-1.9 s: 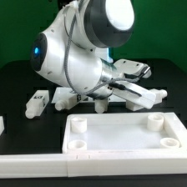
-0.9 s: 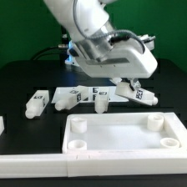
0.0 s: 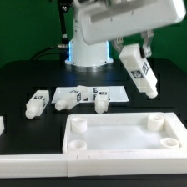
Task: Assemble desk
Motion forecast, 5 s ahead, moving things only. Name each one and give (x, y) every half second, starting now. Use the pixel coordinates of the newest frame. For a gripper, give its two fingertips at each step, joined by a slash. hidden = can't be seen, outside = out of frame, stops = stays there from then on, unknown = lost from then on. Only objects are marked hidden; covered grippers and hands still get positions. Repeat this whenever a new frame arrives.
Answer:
white desk leg: (138, 70) (156, 68) (160, 75) (165, 82) (169, 89) (174, 104) (174, 113) (173, 114) (172, 114) (171, 114) (170, 114)
gripper: (130, 55)/(144, 52) (145, 54)/(161, 50) (150, 61)/(168, 58) (158, 69)/(175, 68) (161, 74)/(178, 72) (166, 89)/(183, 87) (165, 97)/(181, 95) (165, 99)/(181, 97) (154, 99)/outside (151, 100)/outside (163, 98)/(180, 98)

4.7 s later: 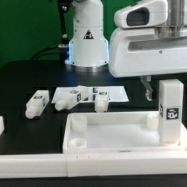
gripper: (155, 99)/(185, 97) (164, 98)/(181, 99) (169, 100)/(180, 103) (162, 97)/outside (154, 100)/outside (154, 103)/(185, 99) (160, 101)/(177, 102) (164, 101)/(173, 105) (155, 101)/(185, 103) (151, 102)/outside (157, 103)/outside

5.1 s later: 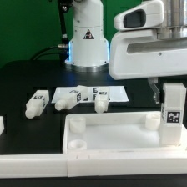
gripper: (163, 102)/(183, 101) (167, 100)/(182, 104) (170, 101)/(178, 105) (158, 101)/outside (152, 105)/outside (163, 104)/(181, 104) (160, 102)/(175, 105) (164, 101)/(171, 105) (170, 101)/(169, 106) (171, 96)/(173, 106) (174, 79)/(185, 87)

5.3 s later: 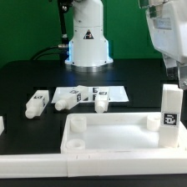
white desk leg: (102, 99) (102, 99) (102, 99) (102, 99) (102, 99) (102, 99) (102, 99) (102, 99) (106, 98) (112, 95) (126, 90)
gripper: (174, 79)/(185, 87) (142, 69)/(157, 73) (126, 73)/(151, 73) (105, 85)/(136, 85) (103, 87)/(136, 85) (90, 88)/(120, 86) (86, 94)/(114, 90) (85, 95)/(113, 92) (92, 101)/(117, 102) (97, 101)/(112, 101) (125, 89)/(136, 88)

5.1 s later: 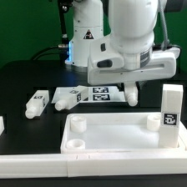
white desk leg: (130, 89) (131, 89) (133, 89) (134, 90) (137, 92) (138, 95) (133, 102) (129, 98) (135, 100) (137, 103) (137, 103)
gripper: (124, 89)/(135, 88) (125, 90)/(136, 89) (126, 89)/(138, 89) (126, 89)/(137, 90) (129, 93)/(139, 88) (139, 101)/(144, 94) (136, 105)/(137, 98) (134, 97)/(129, 93) (147, 98)/(137, 97) (147, 101)/(136, 101) (157, 88)/(132, 88)

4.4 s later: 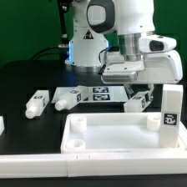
gripper: (147, 101)/(136, 101) (155, 92)/(132, 92) (161, 87)/(143, 86) (158, 90)/(150, 87) (146, 92)/(159, 87) (144, 93)/(166, 89) (118, 95)/(148, 93) (115, 98)/(141, 99) (119, 99)/(143, 101) (123, 98)/(150, 94) (125, 95)/(152, 93)

